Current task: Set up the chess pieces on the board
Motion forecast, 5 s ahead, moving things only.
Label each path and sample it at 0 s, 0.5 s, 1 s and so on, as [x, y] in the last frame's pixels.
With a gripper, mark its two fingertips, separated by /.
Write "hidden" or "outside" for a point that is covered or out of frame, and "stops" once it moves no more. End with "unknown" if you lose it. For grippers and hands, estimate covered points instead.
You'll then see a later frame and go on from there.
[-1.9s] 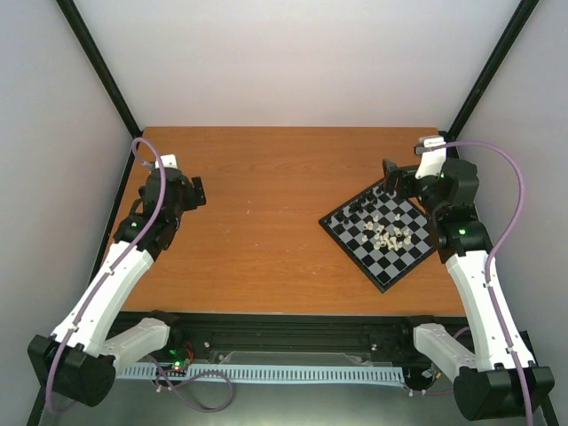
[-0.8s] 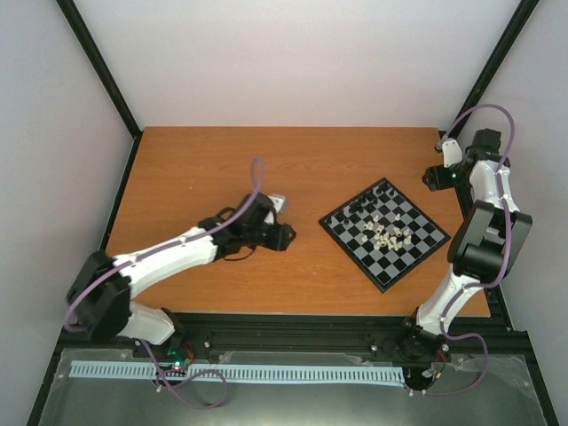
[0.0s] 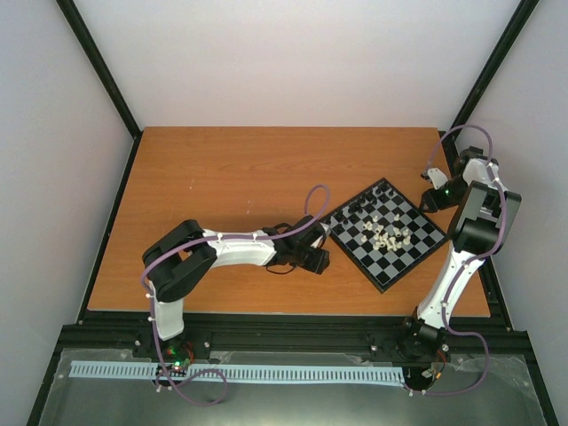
black and grey chessboard: [384, 233] [383, 234] [370, 244] [352, 253] [338, 255] [330, 255] stops
white pawn: [365, 239] [362, 240] [347, 248] [326, 255] [310, 252] [302, 249] [300, 248] [300, 248] [300, 248] hidden hidden
white rook: [376, 246] [374, 247] [358, 257] [336, 264] [318, 263] [308, 261] stops
white pawn: [375, 218] [374, 220] [362, 229] [344, 237] [332, 238] [326, 238] stops
white pawn: [397, 217] [395, 219] [384, 230] [367, 240] [354, 245] [347, 247] stops
white chess piece: [368, 225] [366, 225] [351, 230] [331, 234] [319, 233] [315, 230] [314, 228] [315, 227] [315, 227] hidden hidden
robot's left gripper: [313, 258]/[329, 265] [312, 258]/[328, 264] [304, 258]/[320, 264] [295, 260]/[313, 265] [285, 255]/[303, 258] [279, 248]/[298, 250] [272, 240]/[293, 243] [260, 212]/[294, 225] [274, 214]/[300, 229] [289, 235]/[301, 243] [295, 241]/[307, 248]
robot's right gripper: [420, 211]/[431, 208] [413, 221]/[420, 218] [405, 233]/[410, 232] [390, 247]/[396, 245] [377, 254]/[382, 252] [372, 260]/[376, 258] [373, 255]/[380, 252] [381, 213]/[408, 197] [375, 227]/[401, 211] [370, 234]/[388, 217] [370, 238]/[391, 216]

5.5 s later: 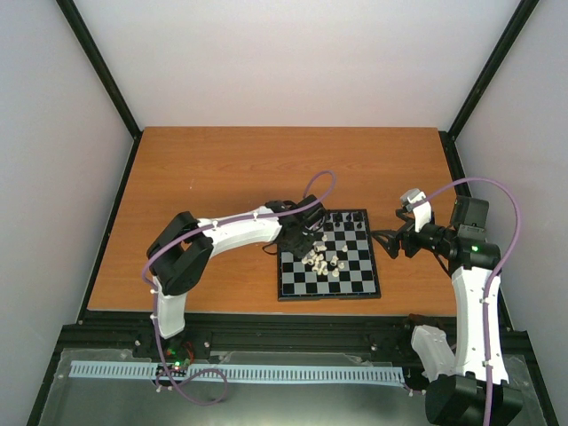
white pawn: hidden hidden [300, 248] hidden [300, 248] [300, 248] [299, 248] hidden [287, 280] hidden hidden
robot's left gripper: [293, 243]/[302, 248] [289, 237]/[300, 244] [286, 219]/[293, 229] [271, 229]/[279, 239] [289, 231]/[300, 237] [294, 238]/[302, 242] [295, 241]/[297, 242] [293, 261]/[295, 262] [286, 271]/[289, 272] [290, 273]/[293, 275] [286, 271]/[293, 276]

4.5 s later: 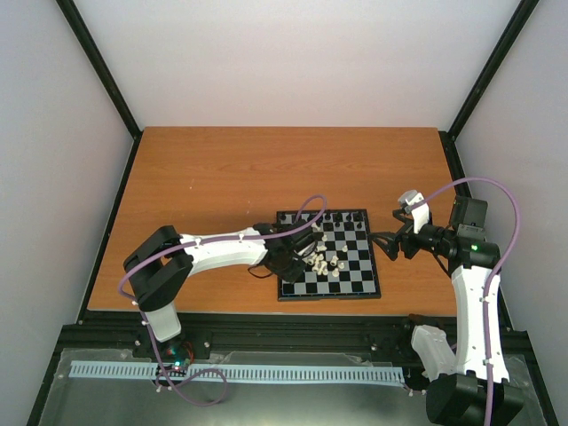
robot's left gripper: [290, 272]/[293, 274] [286, 272]/[293, 277] [298, 255]/[306, 261] [301, 254]/[309, 259] [304, 254]/[309, 258] [302, 255]/[305, 257] [290, 263]/[294, 266] [286, 282]/[289, 285] [287, 286]/[290, 289] [290, 286]/[293, 288] [293, 284]/[296, 287]

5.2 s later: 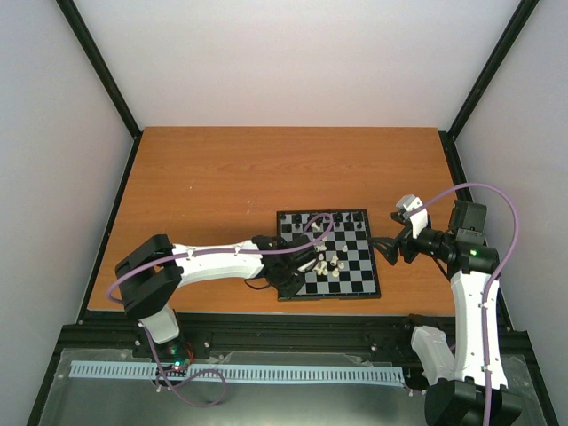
robot's left gripper: [289, 284]/[292, 287] [286, 284]/[292, 290] [276, 232]/[304, 256] [250, 194]/[285, 210] [230, 179]/[266, 187] [220, 172]/[257, 182] [207, 173]/[246, 177] [207, 171]/[245, 177] [212, 172]/[250, 180] [218, 173]/[255, 183] [221, 174]/[257, 185]
robot's right gripper: [370, 239]/[391, 216] [370, 239]/[391, 216] [368, 239]/[390, 217] [359, 220]/[369, 206] [332, 238]/[338, 229] [323, 237]/[328, 229] [322, 239]/[324, 237] [331, 227]/[332, 226] [371, 259]/[372, 258] [372, 274]/[373, 273] [368, 274]/[368, 273]

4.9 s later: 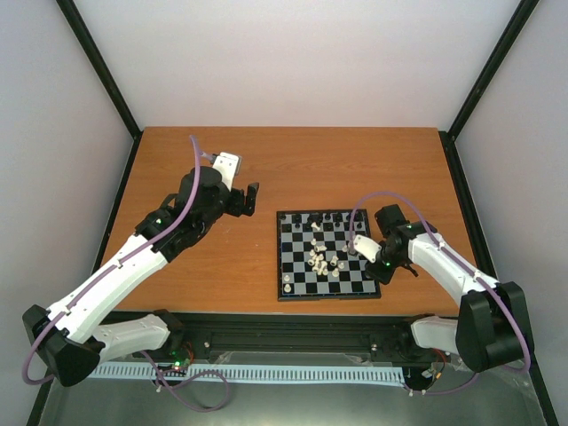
white pawn: [344, 248] [344, 248] [344, 248] hidden hidden hidden hidden hidden hidden hidden [357, 275]
robot's right gripper: [368, 274]/[369, 273] [366, 275]/[367, 274] [365, 278]/[369, 270] [349, 240]/[354, 233] [343, 249]/[348, 243] [343, 248]/[344, 246] [350, 245]/[351, 243] [358, 274]/[359, 272] [356, 276]/[357, 274] [355, 275]/[356, 272] [351, 265]/[355, 257]

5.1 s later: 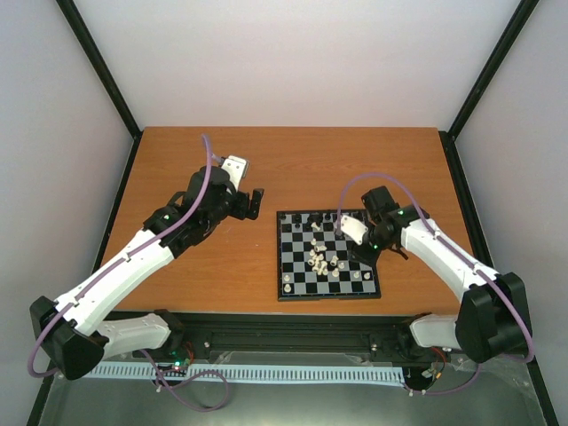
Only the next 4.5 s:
white chess piece: [315, 226] [315, 226] [315, 226] [315, 226] hidden hidden hidden hidden hidden [363, 257]
robot's right gripper: [349, 259]/[353, 251] [330, 239]/[332, 234] [318, 232]/[322, 227] [317, 232]/[321, 227] [315, 231]/[318, 227] [316, 231]/[317, 229] [327, 244]/[329, 242] [358, 243]/[359, 240] [369, 255]/[369, 252] [364, 256]/[364, 249]

